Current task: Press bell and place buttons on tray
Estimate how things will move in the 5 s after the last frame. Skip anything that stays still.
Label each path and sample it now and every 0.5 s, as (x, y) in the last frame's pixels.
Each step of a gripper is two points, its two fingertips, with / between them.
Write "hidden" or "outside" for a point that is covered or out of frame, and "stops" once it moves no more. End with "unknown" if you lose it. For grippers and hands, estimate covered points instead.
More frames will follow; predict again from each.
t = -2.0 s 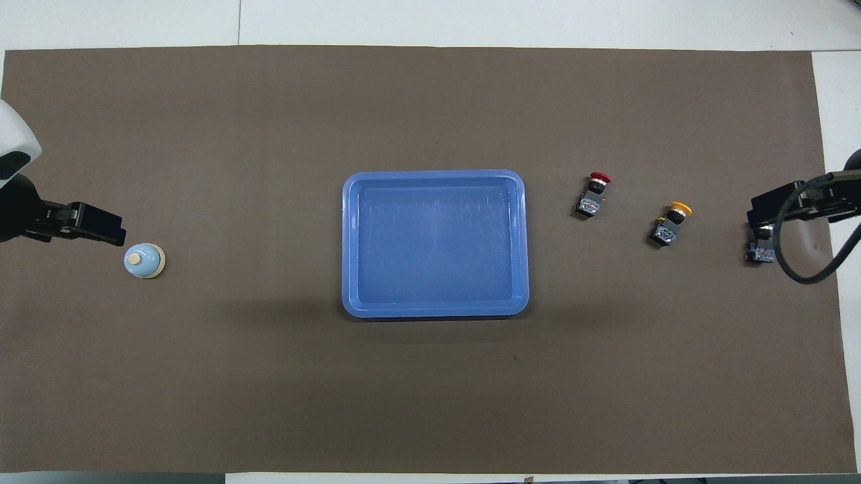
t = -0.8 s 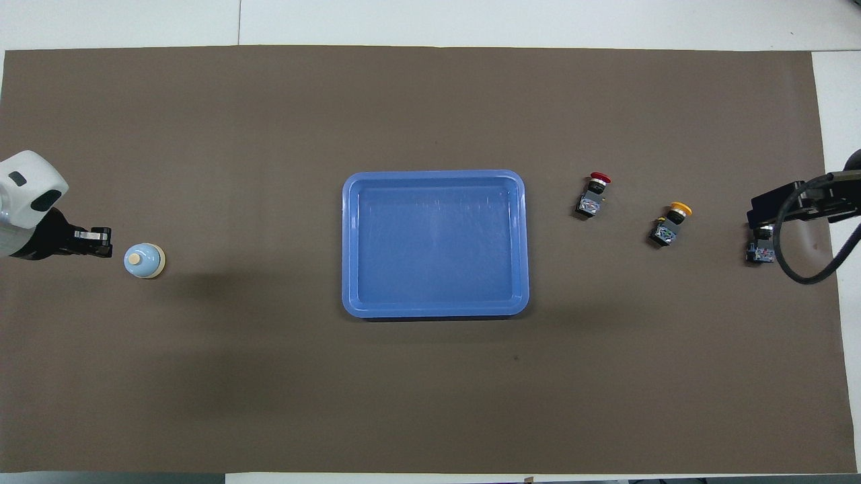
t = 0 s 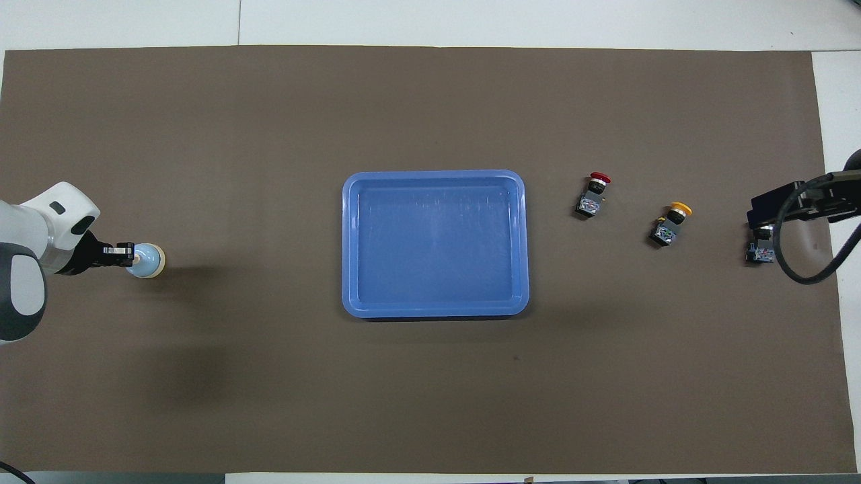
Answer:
red push button: (593, 195) (593, 195) (593, 195) (593, 195) (593, 195) (593, 195) (593, 195) (593, 195) (593, 195) (592, 193) (540, 193)
robot's left gripper: (127, 259)/(127, 259) (127, 257)/(126, 257) (84, 258)/(41, 259) (77, 255)/(7, 259) (93, 249)/(25, 254) (113, 248)/(44, 248) (100, 247)/(31, 249) stops
robot's right gripper: (829, 214)/(755, 220) (829, 214)/(755, 220) (829, 214)/(755, 220) (829, 214)/(755, 220) (830, 219)/(756, 225) (750, 216)/(682, 211) (653, 218)/(601, 204) (620, 215)/(576, 200) (612, 203)/(570, 188) (600, 197)/(580, 190) (567, 189)/(544, 184)

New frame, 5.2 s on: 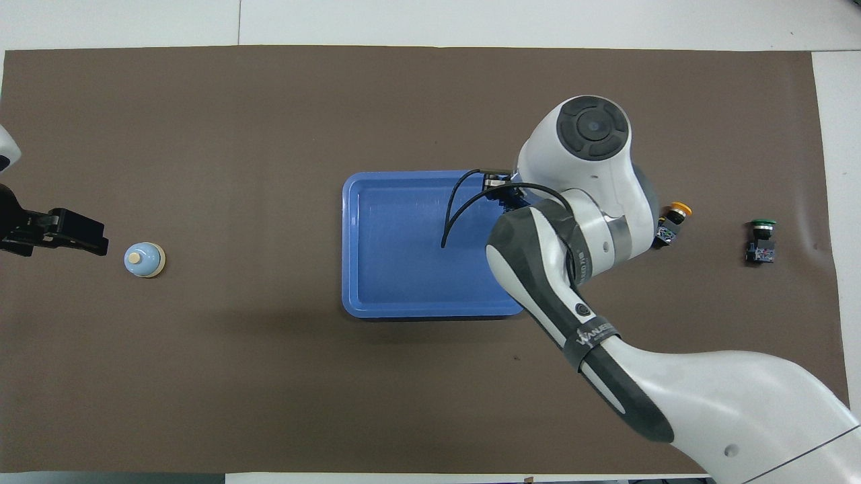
red push button: (515, 194) (483, 231) (483, 234) (483, 234) (483, 234) (483, 234) (483, 234) (483, 234) (483, 234) hidden hidden
yellow push button: (670, 225) (670, 225) hidden hidden (670, 225) (670, 225) (668, 224) (644, 213) (567, 194) (453, 214) (433, 237)
robot's right gripper: (529, 202)/(506, 199) (494, 226)/(472, 225) (503, 233)/(469, 229) (621, 199)/(570, 186) (708, 218)/(660, 197) (694, 232)/(652, 210) (676, 228)/(654, 216) (668, 217)/(650, 208) (576, 195)/(554, 190) (457, 225)/(436, 222) (442, 239)/(422, 238)

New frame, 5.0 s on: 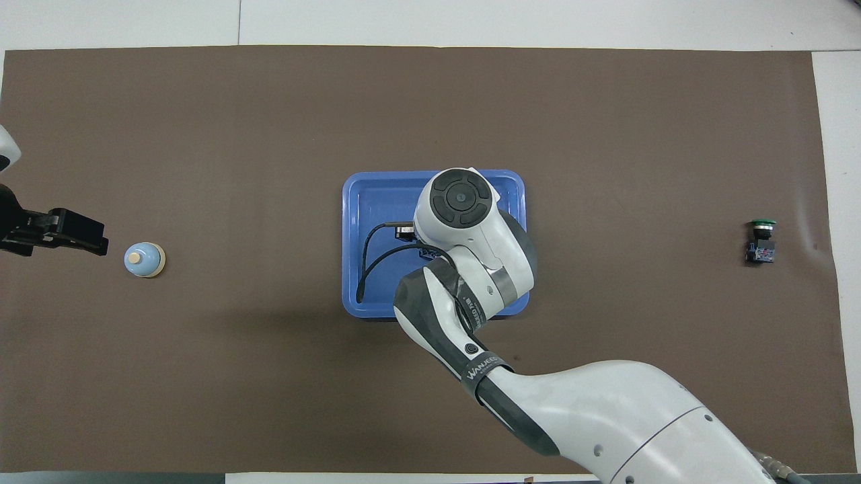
robot's right gripper: (442, 239)/(423, 238) (452, 236)/(420, 232) (589, 184)/(538, 169) (768, 192)/(713, 183) (801, 233)/(750, 227) (783, 247)/(742, 242) (768, 246)/(747, 244) (703, 205)/(680, 203) (511, 210)/(488, 209) (411, 232)/(389, 233) (397, 236)/(377, 238)

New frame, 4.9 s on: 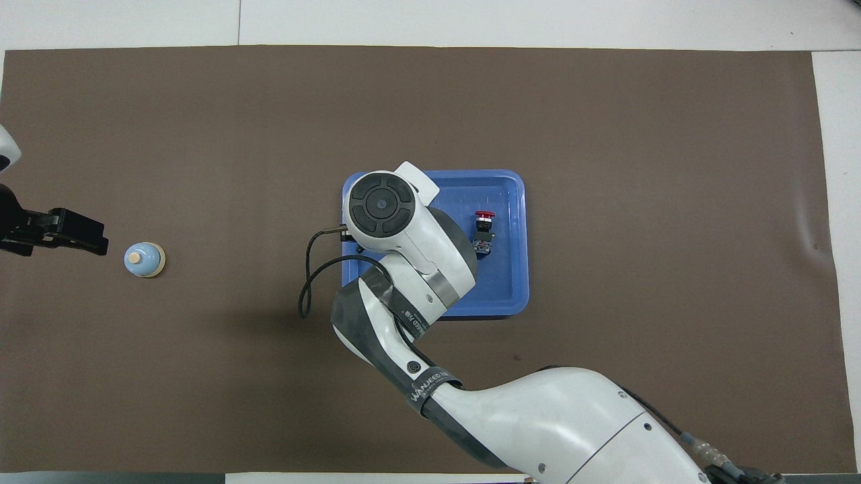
robot's left gripper: (100, 247)/(30, 249) (100, 247)/(30, 249) (100, 247)/(30, 249) (100, 247)/(30, 249) (100, 247)/(30, 249) (100, 247)/(30, 248) (95, 243)/(30, 245) (69, 237)/(65, 238) (109, 243)/(109, 243) (133, 254)/(133, 254) (120, 246)/(120, 246)
robot's right gripper: (396, 234)/(375, 235) (401, 236)/(375, 238) (479, 202)/(429, 193) (650, 170)/(592, 162) (760, 184)/(696, 181) (796, 226)/(725, 222) (806, 223)/(736, 217) (803, 223)/(733, 217) (835, 225)/(760, 221) stops

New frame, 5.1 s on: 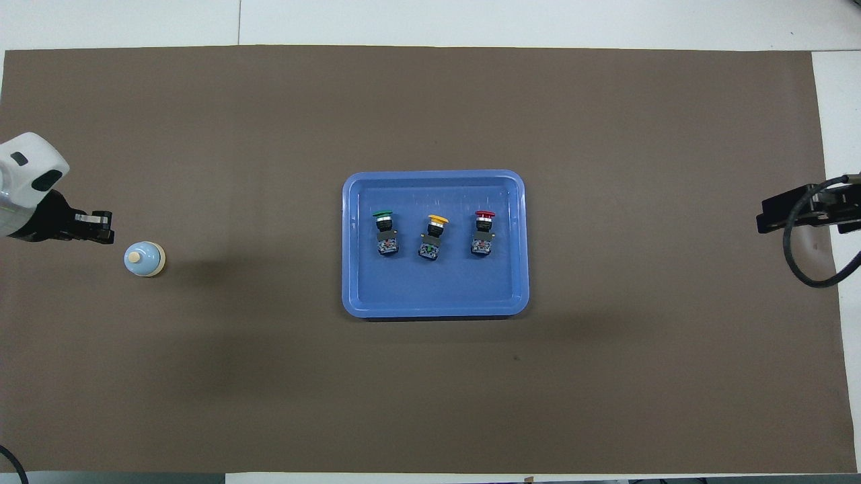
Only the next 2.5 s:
robot's left gripper: (110, 238)/(109, 238) (96, 248)/(56, 249) (100, 261)/(34, 260) (108, 260)/(43, 259) (119, 253)/(51, 250) (121, 251)/(53, 250)

